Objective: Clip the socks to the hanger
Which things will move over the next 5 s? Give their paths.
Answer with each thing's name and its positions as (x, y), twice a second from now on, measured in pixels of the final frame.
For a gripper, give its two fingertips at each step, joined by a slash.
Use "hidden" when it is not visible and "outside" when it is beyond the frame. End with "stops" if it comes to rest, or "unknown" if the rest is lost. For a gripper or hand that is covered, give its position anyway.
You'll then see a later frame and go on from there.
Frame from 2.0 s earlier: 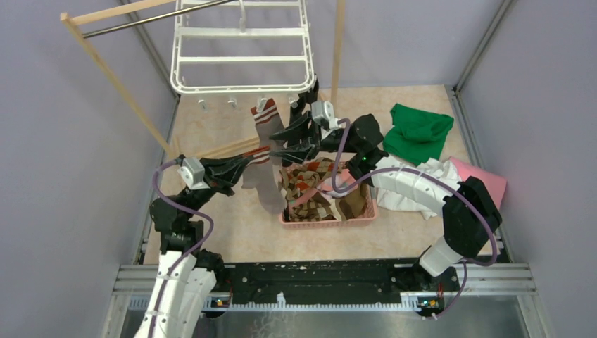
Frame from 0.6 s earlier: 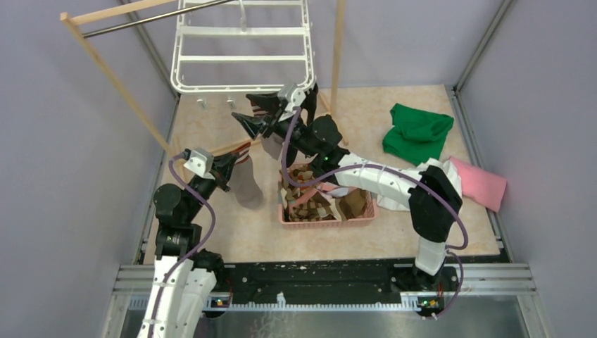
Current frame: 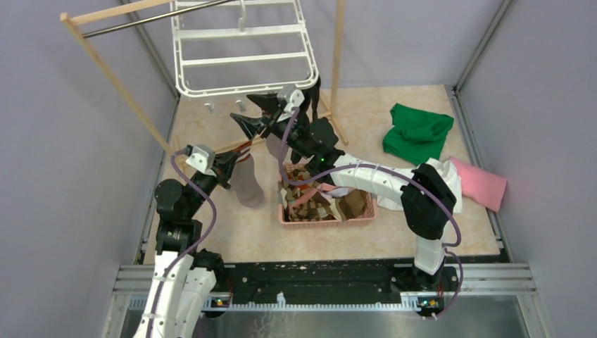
grey sock with red-striped cuff: (277, 130) (283, 129) (285, 127) (289, 124) (292, 122) (293, 122) (291, 125) (289, 126) (286, 126) (282, 129) (274, 131)
black sock: (300, 129) (307, 123) (308, 122) (312, 113) (314, 111) (315, 110) (313, 113) (312, 115) (309, 121) (305, 125) (299, 129)
black sock: (314, 106) (318, 104) (319, 102) (322, 97) (322, 94) (322, 93) (320, 94) (321, 96) (320, 100) (318, 104) (316, 107)
robot's right gripper: (230, 113)/(245, 96) (230, 113)/(244, 97) (229, 109)/(243, 91) (230, 103)/(242, 86) (232, 99)/(244, 84) (234, 102)/(245, 87) (235, 105)/(246, 89) (238, 105)/(248, 90) (240, 106)/(249, 92) (240, 108)/(248, 94) (238, 112)/(246, 96)

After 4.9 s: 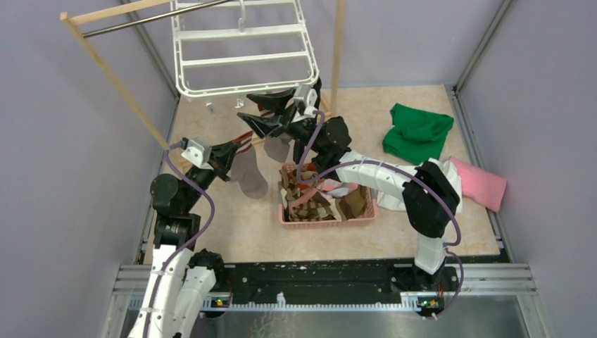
grey sock with red-striped cuff: (248, 166) (247, 166) (245, 166) (243, 165) (243, 164) (249, 163) (253, 161) (255, 160) (254, 160) (259, 161) (265, 160)
robot's left gripper: (239, 140)/(239, 140) (238, 141)/(238, 141) (236, 137)/(236, 137) (234, 137)/(234, 137) (233, 138)/(233, 138) (234, 137)/(234, 137) (232, 136)/(232, 136) (232, 137)/(232, 137) (232, 137)/(232, 137) (232, 137)/(232, 137) (220, 136)/(238, 148)
robot's right gripper: (238, 111)/(246, 95) (237, 115)/(245, 98) (236, 119)/(244, 100) (241, 135)/(244, 113) (241, 145)/(243, 124) (242, 141)/(242, 124) (243, 137)/(243, 125) (244, 134)/(244, 129) (244, 139)/(243, 132) (244, 134)/(244, 132) (248, 132)/(248, 131)

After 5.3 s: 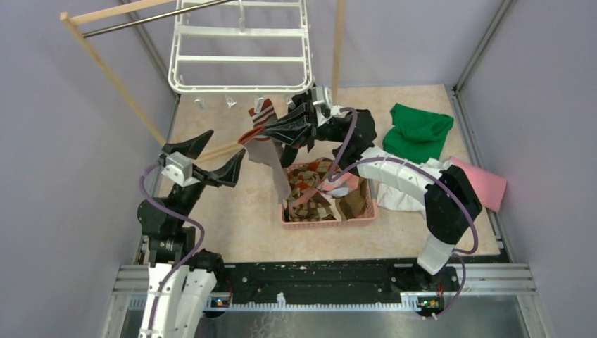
grey sock with red-striped cuff: (268, 160) (276, 161) (282, 162) (282, 162) (282, 162) (282, 162) (282, 162) (282, 162) (282, 161) (280, 159) (271, 150)
robot's left gripper: (213, 130)/(243, 147) (227, 115)/(250, 137) (208, 108)/(229, 129) (220, 104)/(238, 123) (217, 97)/(235, 112) (225, 93)/(241, 108) (228, 91)/(244, 105) (232, 92)/(245, 104) (235, 93)/(242, 100) (237, 94)/(240, 98) (236, 92)/(239, 95)
robot's right gripper: (258, 130)/(258, 129) (260, 131)/(260, 131) (270, 131)/(270, 130) (270, 131)/(270, 130) (270, 131)/(270, 131) (270, 131)/(270, 131) (270, 131)/(270, 131) (270, 131)/(270, 130) (270, 132)/(270, 131) (269, 131)/(269, 130) (260, 123)/(260, 123)

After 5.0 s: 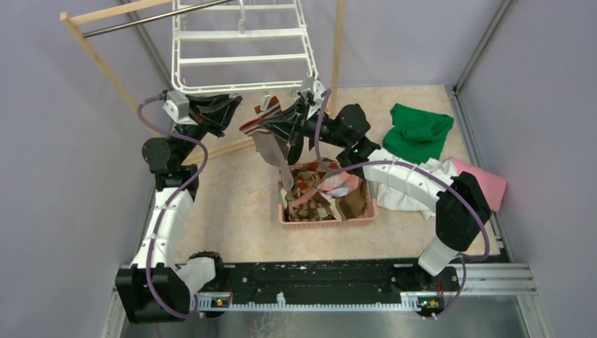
grey sock with red-striped cuff: (271, 149) (264, 146) (263, 144) (262, 142) (261, 139) (260, 138) (260, 138) (261, 137) (258, 135) (252, 132) (243, 132)
robot's left gripper: (236, 92)/(239, 95) (236, 93)/(239, 95) (237, 93)/(239, 96) (237, 94)/(240, 96) (237, 94)/(240, 96) (237, 94)/(240, 97) (237, 94)/(240, 97) (234, 91)/(244, 101) (222, 93)/(245, 112) (214, 125)/(241, 140) (227, 160)/(249, 166)
robot's right gripper: (259, 123)/(259, 122) (253, 119)/(253, 119) (253, 118)/(253, 118) (253, 111)/(253, 111) (253, 110)/(253, 110) (253, 111)/(253, 110) (254, 108)/(254, 108) (254, 108)/(254, 107) (252, 111)/(255, 107) (270, 160)/(273, 140) (316, 160)/(322, 140)

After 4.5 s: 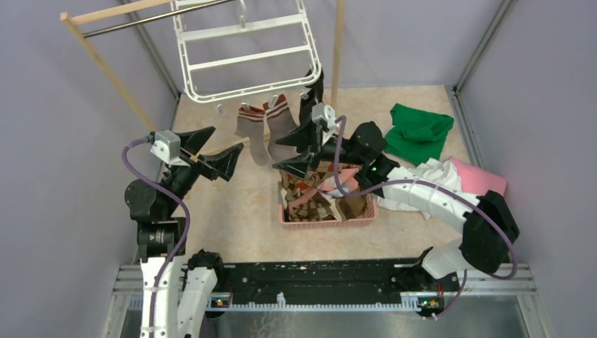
grey sock with red-striped cuff: (252, 132) (243, 132) (249, 132) (236, 131) (234, 133) (246, 124) (275, 119) (304, 113) (316, 111) (308, 113) (301, 113)
grey sock with red-striped cuff: (282, 129) (273, 135) (274, 134) (263, 132) (261, 135) (269, 127) (290, 119) (312, 111) (320, 106) (313, 106) (308, 106)
black sock: (306, 123) (300, 132) (299, 125) (290, 131) (288, 132) (292, 125) (305, 102) (319, 79) (325, 70) (325, 76) (324, 82)
black sock: (316, 102) (312, 117) (314, 106) (308, 115) (306, 112) (306, 106) (310, 87) (313, 68) (313, 60) (308, 64) (309, 69)
robot's left gripper: (214, 127)/(241, 141) (228, 162)/(249, 167) (226, 176)/(247, 175) (214, 174)/(237, 172) (209, 179)/(232, 178) (209, 179)/(231, 177) (214, 173)/(237, 176) (221, 167)/(243, 173) (224, 166)/(245, 172) (235, 161)/(246, 165) (256, 139)/(264, 141)
robot's right gripper: (272, 162)/(275, 141) (317, 160)/(324, 140) (323, 161)/(332, 145) (285, 156)/(297, 140) (271, 144)/(286, 133) (295, 118)/(297, 117) (319, 101)/(321, 100) (335, 71)/(336, 71) (327, 58)/(330, 58) (327, 59)/(332, 58) (327, 68)/(332, 66)

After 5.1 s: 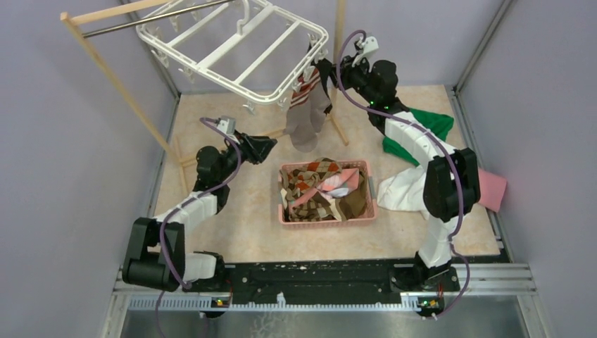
grey sock with red-striped cuff: (301, 112) (296, 119) (297, 120) (280, 127) (277, 129) (267, 134) (262, 135) (262, 134) (268, 133) (274, 131) (273, 132)
grey sock with red-striped cuff: (309, 106) (301, 114) (304, 113) (302, 116) (297, 122) (293, 128) (290, 130) (289, 130) (293, 126) (298, 122) (298, 124)
black sock: (324, 83) (318, 93) (320, 96) (318, 101) (316, 106) (308, 115) (308, 118) (309, 117) (312, 113) stops
black sock: (312, 71) (302, 72) (321, 81) (312, 80) (316, 89) (322, 98) (318, 102) (317, 103) (319, 97) (320, 92) (318, 91)
robot's left gripper: (268, 137)/(276, 139) (282, 130)/(288, 134) (282, 130)/(290, 134) (273, 131)/(287, 140) (256, 142)/(276, 151) (237, 155)/(261, 163) (227, 167)/(252, 172) (228, 172)/(253, 178) (251, 172)/(269, 192) (264, 176)/(277, 197) (276, 180)/(286, 196)
robot's right gripper: (327, 68)/(332, 66) (333, 73)/(338, 71) (341, 88)/(348, 83) (341, 140)/(346, 123) (331, 189)/(326, 169) (315, 196)/(310, 181) (311, 182)/(309, 173) (310, 175)/(310, 174) (329, 152)/(329, 152) stops

